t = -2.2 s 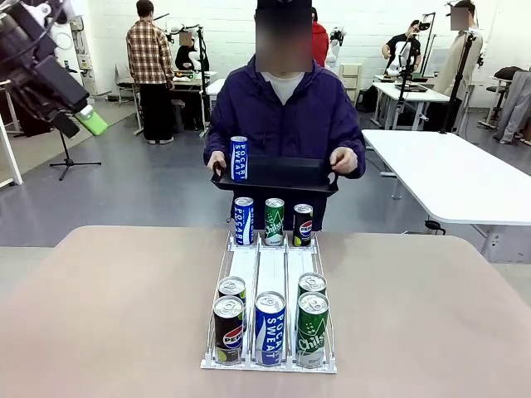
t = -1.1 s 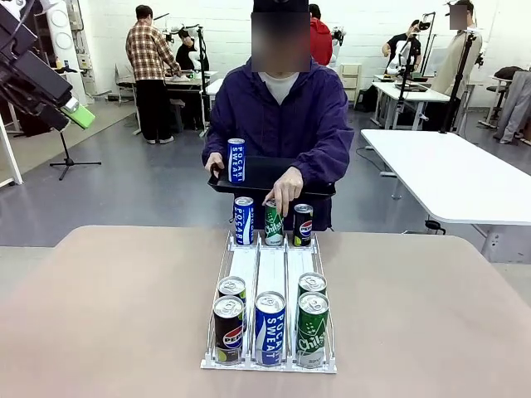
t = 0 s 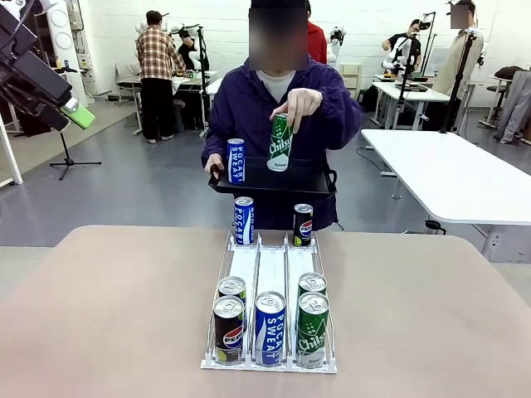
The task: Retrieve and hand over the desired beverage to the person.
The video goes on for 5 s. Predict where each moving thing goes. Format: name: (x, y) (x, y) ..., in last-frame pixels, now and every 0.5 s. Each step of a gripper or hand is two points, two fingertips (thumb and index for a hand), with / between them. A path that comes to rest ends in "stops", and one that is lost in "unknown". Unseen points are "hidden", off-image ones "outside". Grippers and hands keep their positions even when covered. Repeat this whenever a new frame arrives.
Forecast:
blue Pocari Sweat can: (236, 161) (236, 161) (238, 163) (236, 164) (231, 165) (228, 168) (229, 167) (233, 164) (240, 160) stops
green Chilsung Cider can: (280, 143) (279, 154) (274, 206) (274, 222) stops
hand on the left: (222, 168)/(216, 176) (222, 168)/(216, 176) (223, 170)/(217, 177) (221, 170)/(214, 179) (216, 172)/(209, 180) (212, 175)/(206, 182) (213, 174)/(207, 182) (218, 171)/(211, 179) (225, 167)/(218, 175) stops
hand on the right: (272, 117)/(290, 125) (270, 130)/(288, 138) (265, 187)/(280, 197) (275, 197)/(288, 207) (318, 176)/(325, 187) (321, 175)/(323, 186) (323, 172)/(325, 185) (328, 169)/(330, 183) (335, 165)/(336, 181) outside outside
robot's right gripper: outside outside outside outside outside (453, 193)/(410, 187) (410, 240)/(360, 240) (408, 238)/(357, 239) (407, 239)/(357, 239) (370, 256)/(321, 258) (343, 282)/(292, 274)

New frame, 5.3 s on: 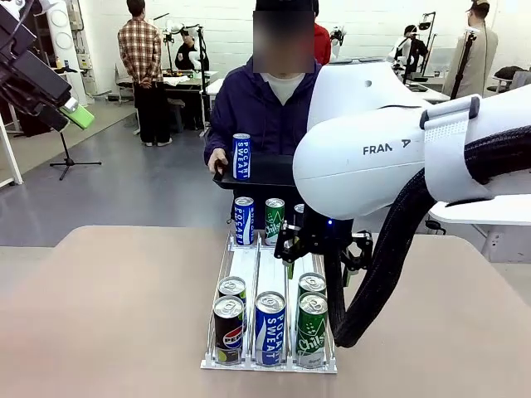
blue Pocari Sweat can: (241, 157) (241, 157) (240, 158) (240, 158) (240, 158) (241, 157) (241, 156) (241, 156) (241, 155) (239, 150) (236, 147)
green Chilsung Cider can: (312, 330) (312, 330) (312, 330) (312, 330) (312, 330) (312, 330) (314, 330) (315, 331) (316, 330) (318, 286) (319, 236)
green Chilsung Cider can: (311, 308) (311, 308) (311, 308) (311, 308) (311, 308) (311, 308) (311, 308) (311, 308) (311, 308) (312, 322) (313, 330)
hand on the left: (227, 163)/(219, 172) (226, 163)/(219, 172) (225, 164)/(218, 172) (225, 164)/(218, 172) (225, 164)/(218, 172) (226, 163)/(219, 172) (226, 163)/(219, 171) (226, 163)/(219, 171) (226, 162)/(218, 171) (223, 156)/(217, 166) (217, 151)/(213, 162)
robot's right gripper: (343, 285)/(292, 277) (342, 287)/(292, 280) (345, 306)/(293, 301) (341, 316)/(291, 312) (339, 313)/(289, 310) (341, 313)/(292, 309) (332, 320)/(309, 319) (321, 320)/(316, 320) (325, 320)/(311, 320) (338, 295)/(303, 294) (348, 218)/(308, 213)

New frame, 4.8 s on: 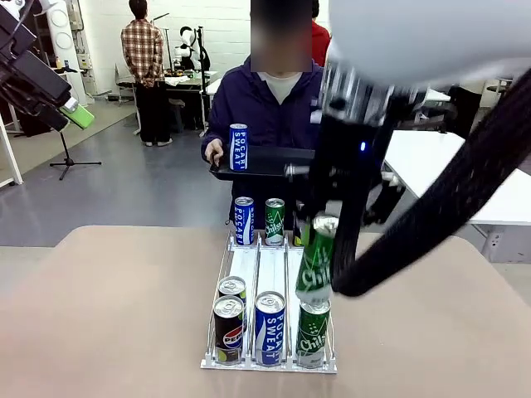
black serving tray: (277, 165) (273, 165) (271, 187) (269, 195) (267, 203) (265, 211) (266, 214) (267, 216) stops
blue Pocari Sweat can: (238, 148) (232, 146) (222, 165) (219, 174) (215, 182) (211, 191) (212, 191) (213, 192) stops
green Chilsung Cider can: (319, 260) (319, 201) (309, 187) (308, 186) (308, 185) (308, 185) (305, 181) (303, 177) (305, 174) (303, 179) (301, 192)
hand on the left: (221, 153)/(216, 163) (212, 148)/(209, 160) (197, 167)/(196, 184) (193, 175)/(192, 191) (189, 182)/(188, 198) (184, 190)/(184, 205) (186, 190)/(185, 206) (187, 191)/(186, 208) (190, 190)/(188, 207) stops
hand on the right: outside outside (340, 172)/(348, 192) (339, 178)/(347, 199) (338, 185)/(347, 206) (338, 192)/(346, 214) (339, 193)/(349, 216) (341, 195)/(353, 217) stops
robot's right gripper: (346, 249)/(306, 246) (344, 186)/(305, 180) (330, 167)/(294, 163) (328, 167)/(292, 163) (329, 166)/(292, 163) (329, 166)/(292, 163) (329, 167)/(292, 163) (323, 161)/(290, 157) (324, 157)/(294, 153) (319, 163)/(291, 160) (316, 179)/(290, 177)

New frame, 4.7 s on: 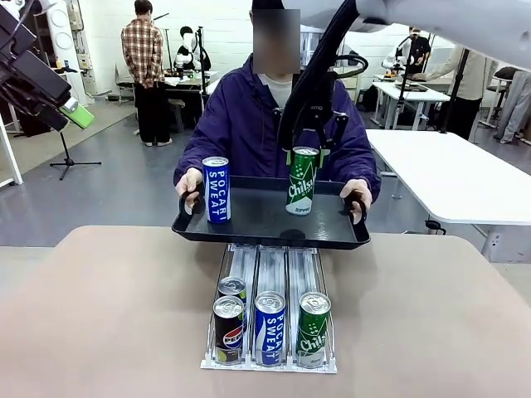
black serving tray: (270, 213) (270, 218) (270, 214) (270, 206) (270, 185) (286, 171) (323, 168) (372, 163) (405, 160) (428, 160) (451, 170)
blue Pocari Sweat can: (217, 190) (217, 195) (217, 191) (218, 184) (222, 164) (239, 153) (286, 152) (356, 151) (413, 149) (446, 153) (475, 165)
green Chilsung Cider can: (302, 181) (300, 200) (300, 199) (299, 194) (298, 173) (310, 158) (349, 150) (401, 143) (428, 139) (439, 140) (454, 150)
hand on the left: (192, 189)/(190, 205) (192, 192)/(191, 208) (193, 190)/(191, 205) (194, 184)/(193, 199) (199, 165)/(198, 178) (212, 155)/(212, 169) (251, 158)/(258, 175) (316, 161)/(324, 174) (385, 167)/(386, 175) (434, 174)/(431, 180) (470, 187)/(464, 192)
hand on the right: (343, 195)/(356, 215) (341, 200)/(353, 220) (341, 196)/(353, 216) (340, 189)/(351, 208) (337, 168)/(346, 187) (345, 160)/(350, 172) (366, 149)/(369, 161) (389, 138)/(395, 146) (401, 138)/(407, 144) (403, 139)/(407, 145) (415, 149)/(409, 153)
robot's right gripper: (318, 168)/(292, 165) (314, 186)/(289, 184) (320, 183)/(283, 180) (323, 181)/(280, 179) (337, 147)/(288, 144) (357, 176)/(301, 171) (358, 185)/(302, 179) (357, 183)/(302, 178) (358, 183)/(302, 178) (358, 183)/(302, 178) (395, 148)/(338, 144)

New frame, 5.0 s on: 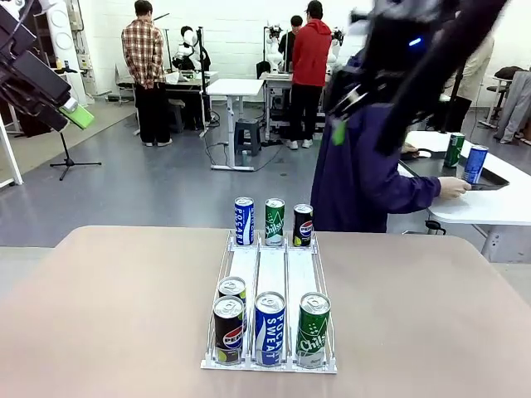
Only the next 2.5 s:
black serving tray: (451, 170) (462, 179) (468, 183) stops
blue Pocari Sweat can: (475, 165) (485, 176) (490, 180) stops
green Chilsung Cider can: (454, 150) (465, 160) (471, 164) stops
hand on the left: (470, 187)/(464, 192) (482, 198)/(479, 205) (487, 203)/(487, 210) stops
hand on the right: (415, 149)/(409, 153) (427, 158)/(420, 161) (433, 161)/(425, 165) stops
robot's right gripper: (395, 148)/(338, 144) (483, 121)/(441, 111) (522, 144)/(499, 126) outside/(511, 127) stops

